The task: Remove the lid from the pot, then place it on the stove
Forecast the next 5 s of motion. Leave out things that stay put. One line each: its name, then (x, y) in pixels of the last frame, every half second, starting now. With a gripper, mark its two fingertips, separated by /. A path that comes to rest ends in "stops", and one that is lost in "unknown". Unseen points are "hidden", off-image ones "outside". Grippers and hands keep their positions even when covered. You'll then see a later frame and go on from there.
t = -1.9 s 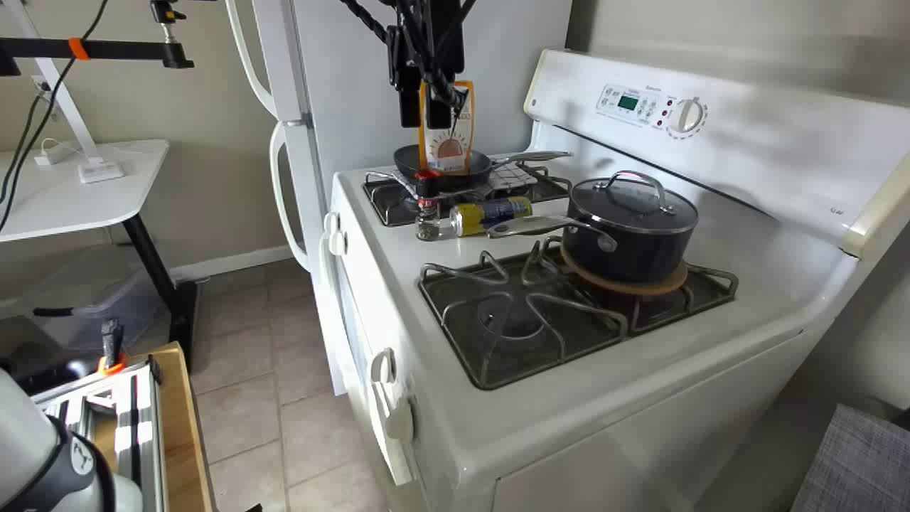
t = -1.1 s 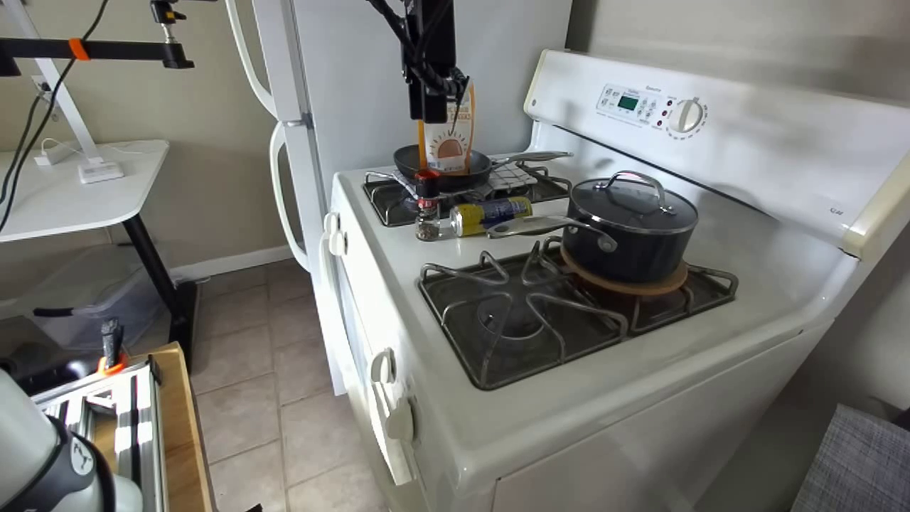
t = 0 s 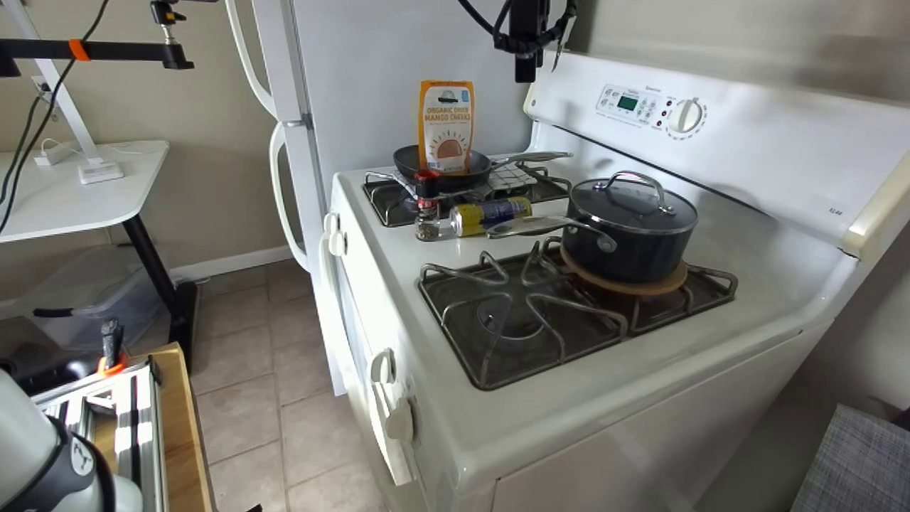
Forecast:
gripper: (530, 83)/(536, 69) (579, 94)/(584, 78) (599, 133)/(608, 124) (601, 141)/(612, 130) (640, 162)/(646, 150) (642, 166)/(651, 149) (629, 167)/(643, 151) (609, 179)/(633, 164) (623, 198)/(641, 188) (636, 193)/(640, 191) (638, 190)/(641, 188)

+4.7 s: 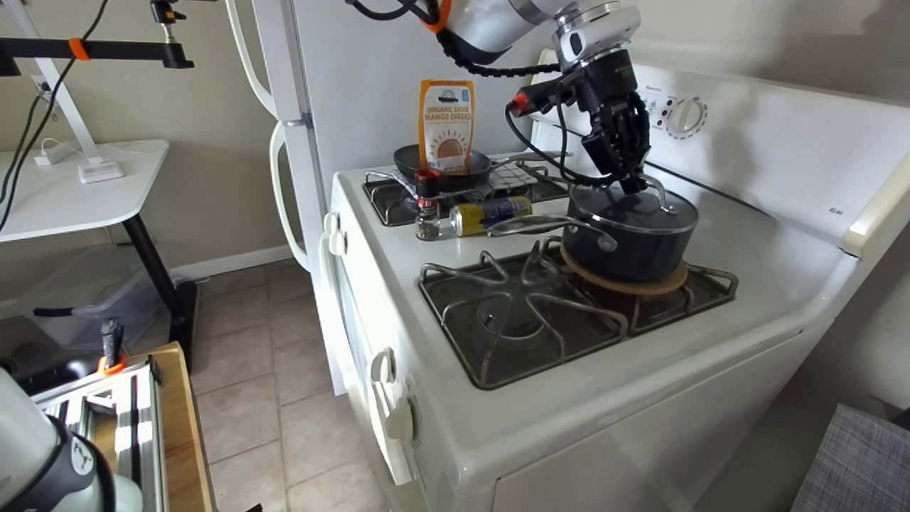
glass pot lid: (634, 203) (637, 195) (639, 186) (641, 184) (638, 202) (638, 202) (638, 202) (639, 201) (637, 191) (618, 173) (589, 172)
gripper: (637, 193)/(641, 191) (638, 184)/(642, 181) (637, 169)/(639, 166) (635, 174)/(638, 171) (631, 191)/(636, 185) (600, 194)/(616, 181) (618, 190)/(627, 184) (625, 187)/(629, 184) (627, 174)/(630, 171) (606, 160)/(609, 157) (585, 147)/(588, 145)

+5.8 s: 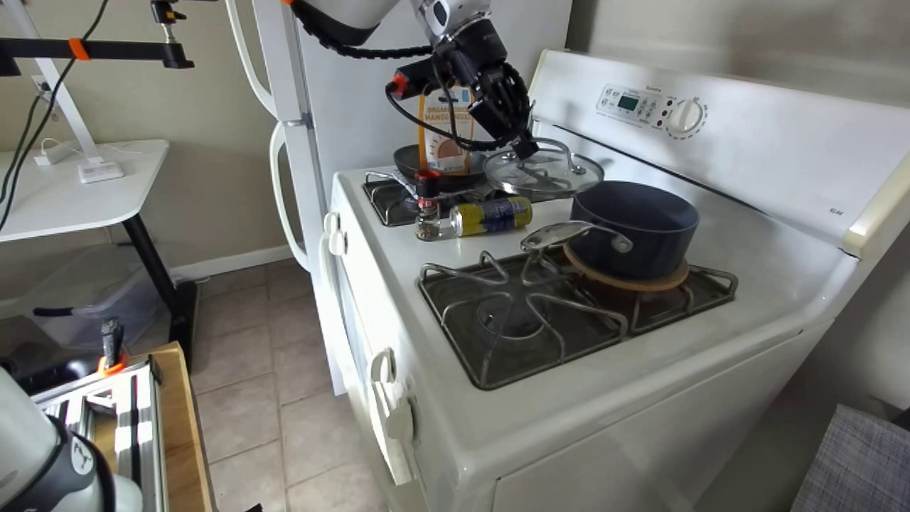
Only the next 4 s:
glass pot lid: (543, 171) (512, 185) (488, 207) (490, 232) (499, 249) (507, 267) (514, 275) (519, 278) (525, 282)
gripper: (531, 155)/(534, 153) (500, 169)/(503, 166) (477, 191)/(480, 188) (481, 212)/(486, 208) (490, 226)/(495, 222) (498, 244)/(503, 240) (507, 253)/(512, 249) (513, 258)/(518, 254) (509, 263)/(518, 256)

